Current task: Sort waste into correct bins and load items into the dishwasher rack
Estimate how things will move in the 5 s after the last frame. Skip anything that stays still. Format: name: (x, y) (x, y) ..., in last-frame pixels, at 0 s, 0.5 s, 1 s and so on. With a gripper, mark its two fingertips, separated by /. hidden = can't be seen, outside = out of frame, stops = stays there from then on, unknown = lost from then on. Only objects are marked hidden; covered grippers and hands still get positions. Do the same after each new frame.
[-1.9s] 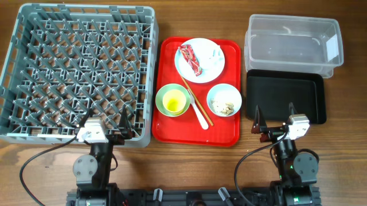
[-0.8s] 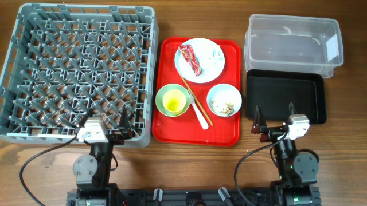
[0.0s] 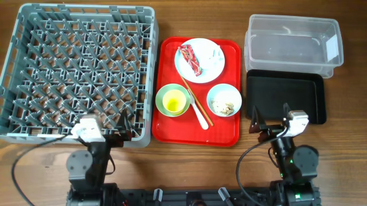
crumpled white tissue: (213, 55) (213, 55) (213, 55) hidden hidden hidden (290, 52) stops
red wrapper: (190, 60) (190, 60) (190, 60) (190, 60) (190, 60) (190, 60) (190, 60) (190, 60) (191, 60) (200, 46) (260, 17)
robot's left gripper: (93, 111)/(124, 110) (88, 97)/(120, 92) stops
robot's right gripper: (255, 106)/(284, 104) (248, 67)/(278, 66) (239, 38)/(268, 37) (200, 34)/(225, 36) (199, 57)/(214, 63) (235, 39)/(237, 39) (253, 15)/(276, 26) (180, 57)/(200, 48) (190, 69)/(200, 66) (209, 54)/(209, 54) (264, 30)/(283, 39)

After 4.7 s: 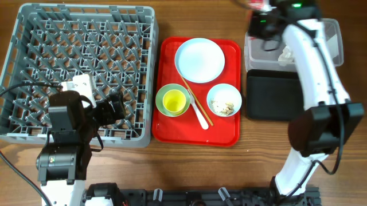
red wrapper: (257, 9) (261, 22) (264, 36) (267, 46) stops
light blue bowl: (224, 100) (224, 100) (224, 100) (224, 100) (224, 101) (244, 84) (261, 88) (274, 82) (272, 81) (242, 73) (205, 63)
rice and food scraps: (223, 106) (223, 106) (223, 106) (223, 106) (223, 106) (245, 89) (265, 97) (276, 101) stops
robot's right gripper: (257, 32)/(257, 32) (264, 35)/(284, 42) (243, 78)/(263, 82) (199, 96)/(214, 97) (208, 101)/(208, 101) (228, 80)/(228, 80) (257, 82)/(257, 82) (282, 70)/(282, 70) (279, 68)/(279, 69) (252, 66)/(252, 66) (193, 61)/(193, 61)

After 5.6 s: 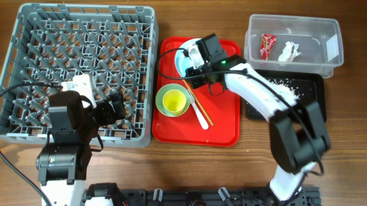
yellow cup: (174, 101) (176, 101) (176, 97) (172, 76) (167, 67) (163, 73) (163, 72) (112, 80) (93, 93) (96, 97) (99, 98)
robot's left gripper: (90, 99)/(121, 94) (90, 99)/(121, 94) (90, 99)/(121, 94) (118, 78)/(143, 80) (150, 64)/(160, 82) (160, 68)/(166, 85) (159, 69)/(165, 79) (102, 87)/(114, 82) (82, 99)/(95, 92) (83, 107)/(106, 92) (92, 83)/(119, 72)
robot's right gripper: (187, 78)/(191, 76) (180, 97)/(188, 94) (186, 94)/(186, 94) (184, 65)/(184, 66) (175, 67)/(175, 67) (165, 77)/(165, 77) (164, 74)/(165, 75) (215, 69)/(222, 71) (240, 67)/(249, 69) (240, 68)/(250, 69) (238, 67)/(257, 70)

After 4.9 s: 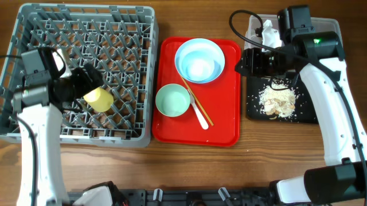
green bowl: (173, 100) (172, 100) (171, 101) (171, 100) (159, 76) (125, 40) (111, 40) (101, 50) (97, 54) stops
robot's left gripper: (77, 89)/(102, 75) (154, 76)/(182, 80) (181, 105)/(193, 109) (185, 107)/(185, 107) (186, 78)/(186, 78) (128, 35)/(128, 35) (115, 36)/(115, 36) (79, 53)/(79, 43) (75, 43)/(86, 31) (170, 24)/(199, 28) (204, 64)/(221, 71)
robot's right gripper: (236, 69)/(254, 71) (258, 75)/(284, 85) (269, 83)/(297, 93) (268, 84)/(297, 94) (268, 84)/(297, 94) (268, 84)/(297, 94) (268, 85)/(297, 95) (268, 85)/(297, 95) (267, 84)/(298, 95) (285, 81)/(315, 97) (285, 81)/(315, 97)

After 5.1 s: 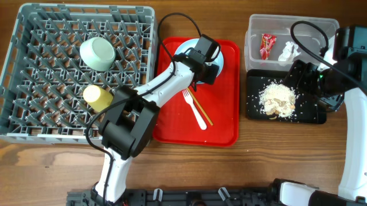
light blue bowl: (198, 62) (199, 58) (177, 40) (137, 23) (128, 31) (122, 38) (118, 42) stops
robot's left gripper: (205, 70)/(215, 74) (209, 70)/(209, 70) (198, 36)/(198, 36) (137, 16)/(137, 16) (134, 25)/(134, 25) (103, 29)/(111, 19) (98, 16)/(111, 6) (163, 73)/(191, 68) (175, 105)/(202, 101) (177, 113)/(195, 110) (186, 110)/(187, 110)

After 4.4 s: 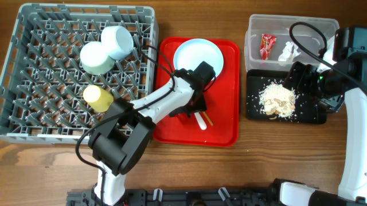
white plastic fork: (195, 110) (192, 111) (189, 112) (161, 80) (141, 84) (143, 85) (143, 86) (143, 86) (143, 86) (143, 86) hidden
wooden chopstick: (196, 100) (196, 100) (196, 100) (196, 100) (196, 100) (196, 100) (196, 100) (190, 104) (175, 90) (137, 72) (136, 77)
light blue plate: (198, 61) (198, 61) (198, 61) (198, 61) (198, 61) (198, 61) (198, 61) (201, 60) (208, 61) stops
robot's left gripper: (176, 112)/(197, 109) (184, 111)/(189, 110) (187, 107)/(187, 107) (153, 66)/(153, 66) (135, 63)/(148, 66) (178, 75)/(196, 75) (186, 103)/(203, 102) (190, 106)/(190, 106) (176, 91)/(176, 91) (135, 65)/(135, 65) (128, 66)/(146, 66)

